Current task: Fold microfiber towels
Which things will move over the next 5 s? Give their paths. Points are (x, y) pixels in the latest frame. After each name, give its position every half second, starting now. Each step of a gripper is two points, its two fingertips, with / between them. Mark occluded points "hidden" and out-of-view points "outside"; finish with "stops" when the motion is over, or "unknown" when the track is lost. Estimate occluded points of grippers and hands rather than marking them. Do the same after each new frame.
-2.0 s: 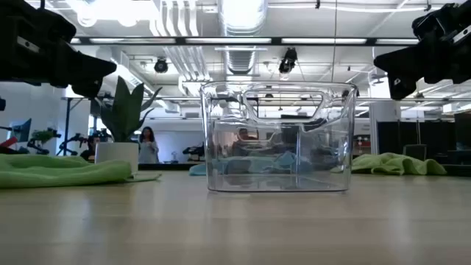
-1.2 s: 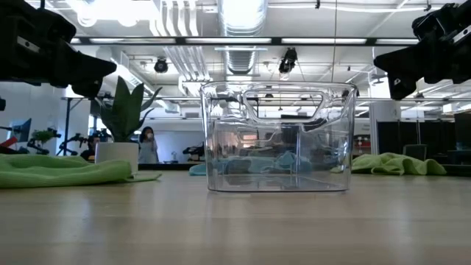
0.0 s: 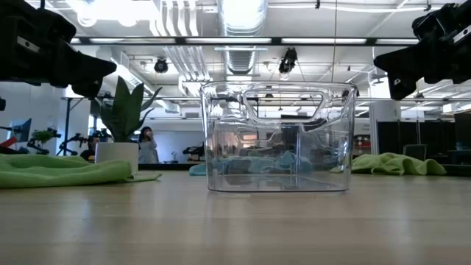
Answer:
robot's left gripper: (115, 80)/(115, 80) (115, 79)/(115, 79) (115, 79)/(115, 79) (115, 80)/(115, 80) (115, 80)/(115, 80) (115, 79)/(115, 79) (115, 79)/(115, 79) (119, 45)/(119, 45) (119, 32)/(119, 32) (122, 37)/(122, 37) (125, 45)/(123, 43)
robot's right gripper: (375, 62)/(374, 63) (375, 62)/(374, 63) (375, 62)/(374, 63) (375, 62)/(374, 63) (375, 62)/(374, 63) (375, 62)/(374, 63) (374, 58)/(373, 58) (365, 62)/(365, 63) (312, 34)/(311, 34) outside outside/(265, 24)

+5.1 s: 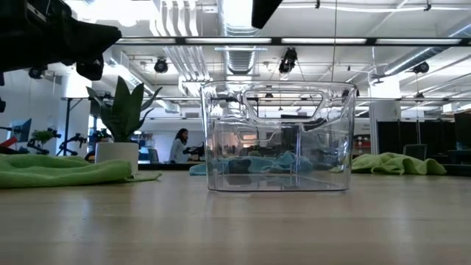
clear plastic bin: (278, 137) (278, 137) (278, 137) (346, 127) (406, 123) (431, 141) stops
robot's left gripper: (125, 46)/(124, 45) (126, 48)/(125, 46) (126, 49)/(125, 47) (127, 50)/(125, 48) (126, 49)/(125, 47) (126, 49)/(125, 47) (131, 55)/(131, 54) (129, 55)/(128, 53) (135, 73)/(134, 71) (141, 80)/(140, 78) (144, 100)/(143, 99)
robot's right gripper: (275, 6)/(262, 30) (268, 73)/(260, 85) (266, 108)/(264, 109) (306, 89)/(306, 89) (416, 93)/(416, 93) outside (452, 48)/(438, 56) (306, 50)/(308, 50) (284, 111)/(291, 108) (291, 150)/(297, 146) (304, 164)/(307, 160)

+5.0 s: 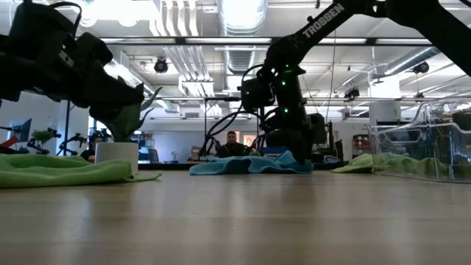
blue microfiber towel: (255, 165) (261, 161) (266, 160) (268, 160) (268, 159) (252, 142) (242, 114) (245, 90) (236, 81) (188, 87) (208, 132)
robot's left gripper: (144, 100)/(143, 99) (175, 140)/(176, 140) (189, 168)/(187, 177) (189, 164)/(186, 171) (191, 185)/(190, 186) (182, 126)/(182, 126) (187, 51)/(187, 51) (189, 6)/(189, 6) outside outside (226, 75)/(226, 75)
robot's right gripper: (304, 164)/(307, 160) (295, 131)/(296, 131) (318, 120)/(318, 120) (321, 127)/(321, 127) (317, 128)/(317, 128) (310, 100)/(310, 100) (303, 47)/(303, 47) (322, 26)/(322, 27) (323, 23)/(323, 23) (243, 55)/(243, 55) (266, 119)/(266, 119)

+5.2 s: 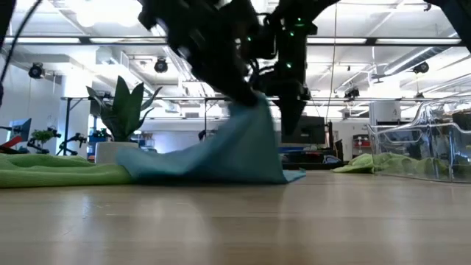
blue microfiber towel: (223, 153) (236, 152) (240, 148) (240, 148) (251, 150) (261, 153) (255, 148) (245, 143) (256, 138) (271, 146) (275, 162)
robot's left gripper: (260, 112)/(260, 112) (278, 113)/(278, 113) (262, 94)/(262, 94) (274, 101)/(274, 100) (222, 62)/(224, 49) (180, 147)/(177, 152) (194, 173)/(190, 185) (200, 120)/(200, 120) (160, 69)/(160, 69) (193, 129)/(193, 129) (206, 149)/(206, 149)
robot's right gripper: (290, 133)/(292, 132) (316, 62)/(310, 68) (287, 74)/(281, 77) (271, 108)/(269, 102) (299, 116)/(299, 116) (304, 113)/(304, 113) (303, 114)/(303, 114) (314, 112)/(314, 112) (348, 68)/(348, 68) (349, 115)/(349, 115) (341, 137)/(341, 137)

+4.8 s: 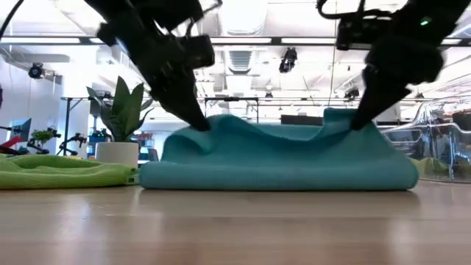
blue microfiber towel: (277, 158) (274, 168) (275, 172) (275, 173) (275, 174) (280, 177) (279, 177) (274, 177) (275, 177) (279, 178) (258, 177)
robot's left gripper: (208, 134)/(208, 134) (208, 151)/(208, 151) (211, 164)/(211, 164) (210, 100)/(211, 95) (203, 176)/(205, 173) (206, 181)/(207, 179) (219, 156)/(221, 153) (214, 173)/(216, 173) (210, 122)/(213, 120) (204, 178)/(205, 180) (188, 166)/(187, 164)
robot's right gripper: (352, 128)/(352, 128) (336, 152)/(336, 152) (341, 160)/(342, 157) (335, 135)/(340, 131) (322, 163)/(323, 163) (327, 141)/(327, 141) (281, 162)/(281, 162) (278, 189)/(278, 190) (280, 189)/(280, 189) (300, 140)/(301, 141) (309, 182)/(312, 181)

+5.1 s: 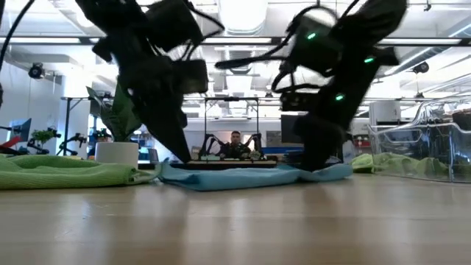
blue microfiber towel: (252, 177) (248, 177) (234, 176) (244, 176) (254, 176) (263, 177) (260, 176) (257, 176) stops
robot's left gripper: (189, 160)/(187, 156) (214, 143)/(216, 145) (187, 180)/(190, 181) (209, 132)/(214, 130) (217, 157)/(221, 156) (210, 167)/(216, 166) (209, 174)/(217, 172) (212, 176)/(214, 176) (212, 166)/(216, 164) (211, 172)/(218, 170) (209, 171)/(215, 171)
robot's right gripper: (302, 176)/(304, 173) (275, 138)/(279, 138) (307, 182)/(310, 178) (301, 121)/(306, 121) (284, 148)/(288, 146) (285, 155)/(293, 156) (282, 168)/(293, 173) (282, 168)/(291, 173) (282, 168)/(290, 173) stops

